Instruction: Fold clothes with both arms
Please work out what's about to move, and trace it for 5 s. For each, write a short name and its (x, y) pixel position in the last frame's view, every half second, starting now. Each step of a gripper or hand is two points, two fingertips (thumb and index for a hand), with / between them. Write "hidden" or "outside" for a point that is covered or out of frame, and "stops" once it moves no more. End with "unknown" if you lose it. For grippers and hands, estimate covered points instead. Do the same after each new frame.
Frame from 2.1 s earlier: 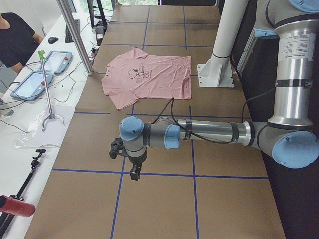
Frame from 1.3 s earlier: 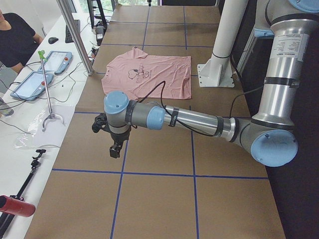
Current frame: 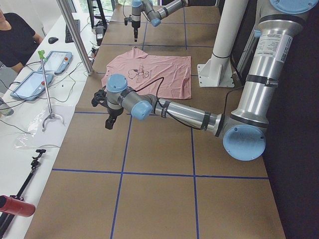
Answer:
robot's left gripper: (111, 128)/(118, 115) (110, 125)/(118, 112) (110, 125)/(117, 112) (110, 125)/(117, 112) (110, 124)/(117, 111) (110, 125)/(117, 112) (110, 125)/(117, 112) (110, 125)/(117, 112) (108, 121)/(115, 109) (117, 109)/(119, 98) (118, 108)/(118, 98)
robot's right gripper: (136, 42)/(136, 38) (136, 48)/(135, 43) (136, 49)/(136, 45) (137, 49)/(136, 47) (136, 49)/(136, 48) (137, 47)/(137, 47) (135, 54)/(135, 54) (127, 61)/(127, 61) (129, 65)/(129, 61) (133, 55)/(135, 50) (140, 42)/(143, 38)

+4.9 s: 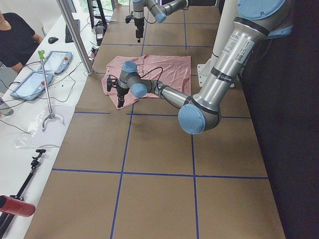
robot's left gripper: (119, 108)/(119, 97) (117, 111)/(117, 102) (118, 112)/(118, 104) (118, 110)/(119, 106) (120, 100)/(120, 100) (126, 85)/(126, 85) (124, 80)/(124, 79) (125, 76)/(125, 71) (137, 77)/(136, 67) (151, 83)/(151, 73) (153, 84)/(153, 74)
robot's right gripper: (139, 43)/(142, 39) (142, 40)/(144, 36) (141, 40)/(144, 36) (141, 40)/(144, 36) (142, 40)/(144, 36) (142, 40)/(145, 36) (143, 40)/(145, 36) (144, 41)/(147, 37) (153, 45)/(155, 41) (171, 50)/(173, 46) (184, 56)/(186, 50)

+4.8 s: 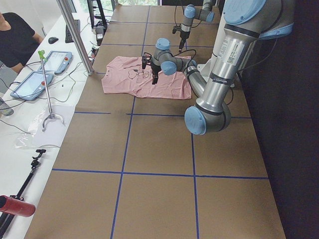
robot's left gripper: (153, 84)/(153, 74) (153, 84)/(153, 74) (154, 84)/(154, 74) (154, 84)/(154, 74) (154, 84)/(154, 74) (154, 84)/(154, 74) (154, 83)/(154, 73) (155, 87)/(155, 77) (175, 96)/(171, 86) (189, 99)/(184, 91) (191, 100)/(186, 93)
robot's right gripper: (180, 53)/(182, 48) (186, 58)/(187, 53) (186, 59)/(188, 54) (188, 60)/(189, 54) (188, 60)/(189, 55) (189, 60)/(190, 56) (189, 58)/(189, 58) (188, 57)/(188, 57) (185, 54)/(185, 53) stops

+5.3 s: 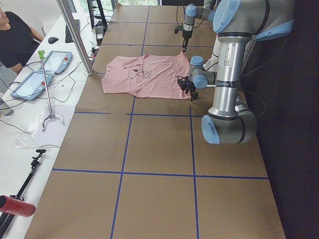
pink t-shirt: (148, 76) (148, 76) (148, 76) (150, 76) (156, 75) (161, 74) (158, 74) (154, 75) (151, 75) (148, 75) (147, 76)
person's hand: outside (49, 29)/(53, 30) (76, 32)/(81, 31) (84, 35)/(89, 34) (68, 38)/(72, 37) (52, 40)/(56, 41) (50, 43)/(54, 44) (49, 46)/(54, 47) stops
robot's left gripper: (191, 101)/(187, 94) (191, 100)/(188, 96) (190, 98)/(189, 97) (190, 95)/(190, 95) (195, 88)/(195, 88) (204, 83)/(204, 82) (204, 79)/(204, 78) (186, 79)/(186, 79) (162, 83)/(162, 83) (144, 91)/(144, 91) (135, 91)/(135, 91)
robot's right gripper: (184, 52)/(184, 52) (183, 52)/(183, 52) (183, 52)/(183, 52) (183, 51)/(183, 51) (188, 48)/(188, 48) (202, 44)/(202, 44) (198, 42)/(198, 42) (174, 43)/(174, 43) (153, 45)/(153, 45) (142, 47)/(142, 47) (136, 50)/(136, 50)

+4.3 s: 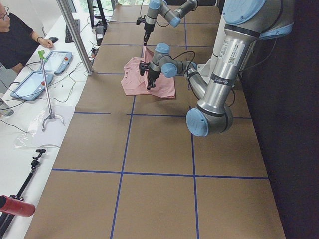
person's hand: (49, 47)/(53, 48) (49, 47)/(53, 48) (49, 47)/(53, 48) (49, 48)/(54, 48) (49, 48)/(54, 48) (49, 47)/(53, 48) (48, 47)/(53, 47) (48, 47)/(52, 47) (50, 44)/(54, 45) (53, 40)/(57, 41) (56, 36)/(60, 38)
robot's left gripper: (149, 89)/(149, 89) (137, 92)/(137, 91) (133, 91)/(133, 91) (132, 92)/(132, 92) (132, 91)/(132, 91) (133, 95)/(132, 89) (134, 92)/(133, 82) (138, 86)/(136, 77) stops
robot's right gripper: (145, 46)/(145, 46) (138, 49)/(138, 49) (133, 51)/(133, 51) (133, 52)/(133, 52) (135, 54)/(135, 54) (134, 54)/(136, 52) (139, 51)/(142, 48) (155, 53)/(156, 49) (160, 57)/(161, 52) (163, 58)/(164, 54) (163, 59)/(164, 55)

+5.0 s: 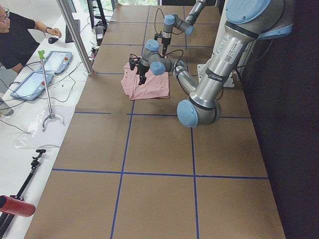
pink t-shirt: (147, 77) (147, 77) (147, 77) (147, 77) (150, 73) (158, 69) (166, 65) stops
person's hand: (56, 36)/(60, 38) (57, 33)/(61, 34) (58, 31)/(62, 30) (58, 28)/(63, 27) outside outside outside outside outside outside outside
robot's left gripper: (139, 85)/(138, 75) (139, 85)/(138, 75) (139, 85)/(138, 75) (139, 85)/(137, 75) (140, 84)/(138, 74) (141, 82)/(139, 72) (147, 80)/(145, 70) (167, 79)/(163, 71) (180, 84)/(174, 77) (183, 86)/(177, 79) (182, 87)/(176, 81)
robot's right gripper: (163, 59)/(164, 55) (164, 59)/(165, 56) (165, 59)/(165, 56) (164, 57)/(164, 56) (168, 52)/(168, 52) (180, 48)/(180, 48) (189, 47)/(189, 46) (184, 44)/(185, 41) (179, 43)/(181, 40) stops

